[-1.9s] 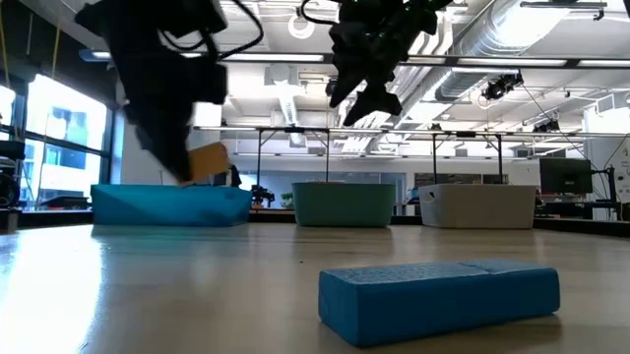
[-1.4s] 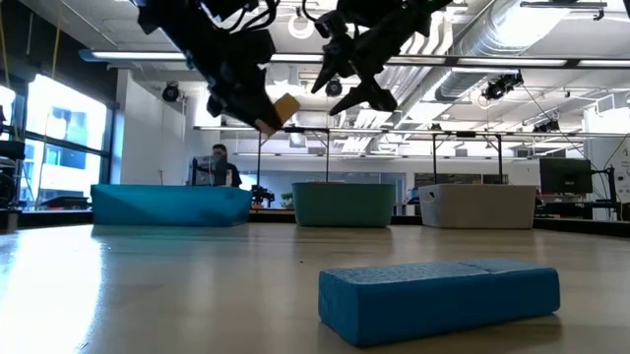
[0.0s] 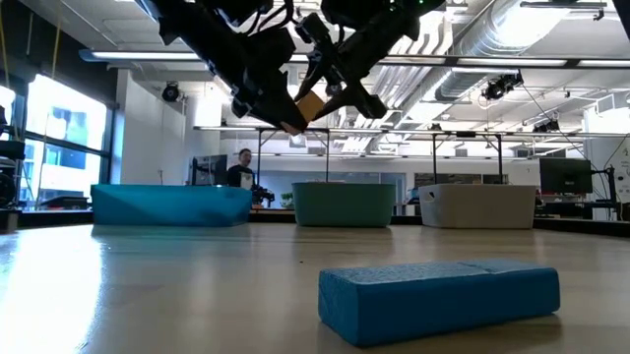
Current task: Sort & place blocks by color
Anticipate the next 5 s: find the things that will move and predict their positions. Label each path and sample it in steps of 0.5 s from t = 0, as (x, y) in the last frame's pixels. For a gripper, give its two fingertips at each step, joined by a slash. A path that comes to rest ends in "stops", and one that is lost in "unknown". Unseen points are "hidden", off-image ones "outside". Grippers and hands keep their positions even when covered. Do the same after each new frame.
orange block: (302, 113) (309, 123) (355, 149) (416, 154) (452, 161) hidden hidden hidden hidden hidden hidden
robot's left gripper: (299, 129)/(303, 127) (299, 126)/(306, 123) (290, 131)/(301, 129) (284, 135)/(295, 134) (278, 138)/(290, 137) (276, 139)/(288, 139) (277, 139)/(288, 139) (279, 146)/(289, 143) (287, 141)/(296, 136) (290, 138)/(298, 132) (290, 137)/(299, 130)
robot's right gripper: (298, 105)/(312, 121) (305, 112)/(314, 123) (347, 141)/(356, 147) (408, 151)/(416, 151) (445, 159)/(453, 158) (455, 168)/(466, 166) (451, 156)/(464, 160) (463, 138)/(470, 146) (519, 112)/(504, 127) outside/(551, 99) outside

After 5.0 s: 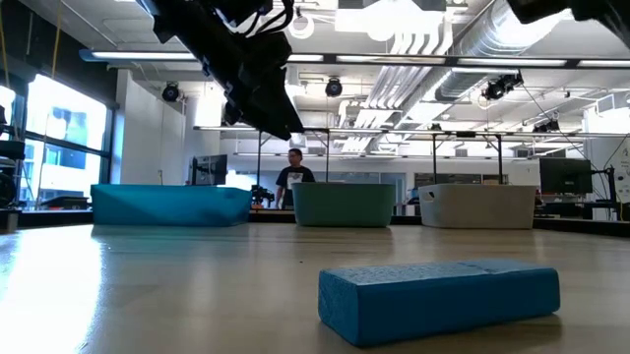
red block: hidden hidden hidden hidden hidden (494, 169) (352, 118) (337, 128) (318, 129) (307, 122) (302, 120)
robot's left gripper: (290, 137)/(299, 130) (290, 136)/(298, 128) (288, 136)/(297, 128) (288, 136)/(297, 128) (288, 136)/(297, 128) (287, 139)/(300, 125) (290, 141)/(304, 121) (295, 136)/(307, 115) (293, 132)/(303, 108) (291, 135)/(303, 112) (297, 125)/(301, 116)
robot's right gripper: outside outside outside outside outside (527, 194)/(493, 188) (362, 127)/(361, 123) (345, 138)/(347, 133) (328, 139)/(327, 133) (310, 128)/(311, 123) (306, 125)/(308, 120)

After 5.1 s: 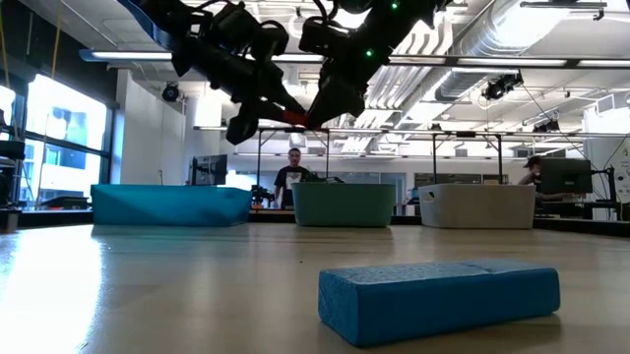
red block: (301, 120) (265, 149) (233, 167) (212, 170) (202, 174) hidden hidden hidden hidden hidden hidden
blue block: (438, 301) (438, 301) (438, 301) (438, 301) (438, 301) (438, 301) (438, 301) (438, 301) (418, 295) (391, 274) (361, 231)
robot's left gripper: (298, 123)/(300, 118) (277, 146)/(279, 144) (236, 165)/(238, 164) (205, 167)/(207, 167) (200, 168)/(205, 168) (204, 169)/(211, 166) (211, 166)/(217, 164) stops
robot's right gripper: (307, 125)/(308, 120) (302, 124)/(307, 119) (297, 122)/(305, 125) (307, 118)/(313, 129) (333, 96)/(332, 117) (353, 77)/(351, 105) (404, 51)/(374, 100) (509, 161)/(416, 190) (518, 326)/(421, 295) (464, 310)/(433, 301) (372, 239)/(364, 236)

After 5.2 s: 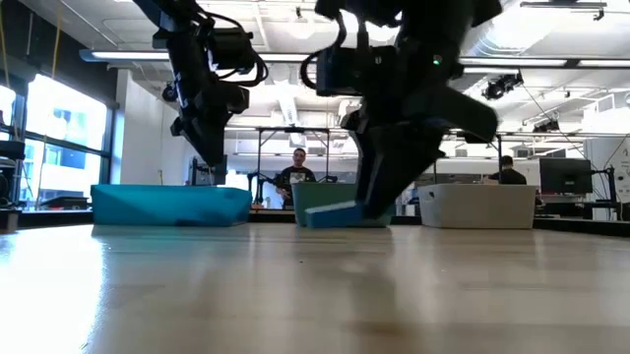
blue block: (348, 213) (353, 191) (357, 169) (359, 160) hidden hidden hidden hidden hidden hidden hidden
robot's left gripper: (214, 166)/(219, 163) (216, 164)/(220, 161) (217, 164)/(222, 160) (239, 155)/(244, 151) (238, 102)/(243, 93) (211, 54)/(209, 36) (175, 70)/(165, 52) (164, 79)/(154, 64) (171, 116)/(167, 104) (175, 121)/(174, 110) (175, 121)/(174, 110)
robot's right gripper: (367, 217)/(361, 214) (349, 166)/(347, 164) (357, 158)/(357, 157) (362, 162)/(365, 161) (357, 152)/(362, 151) (345, 89)/(352, 94) (343, 40)/(351, 54) (368, 6)/(374, 23) outside/(458, 8) outside outside/(501, 22)

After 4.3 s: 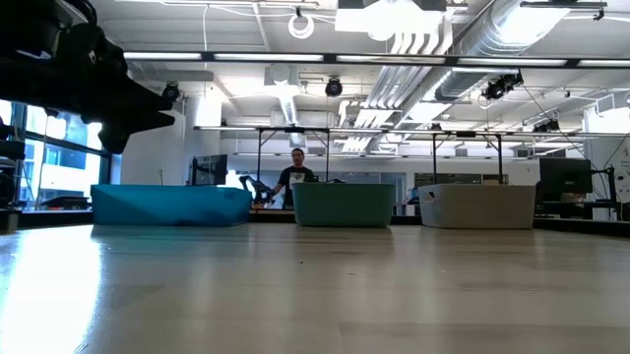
robot's right gripper: outside outside/(502, 18) (511, 30)/(495, 52) (504, 71)/(488, 89) (495, 99)/(482, 113) stops

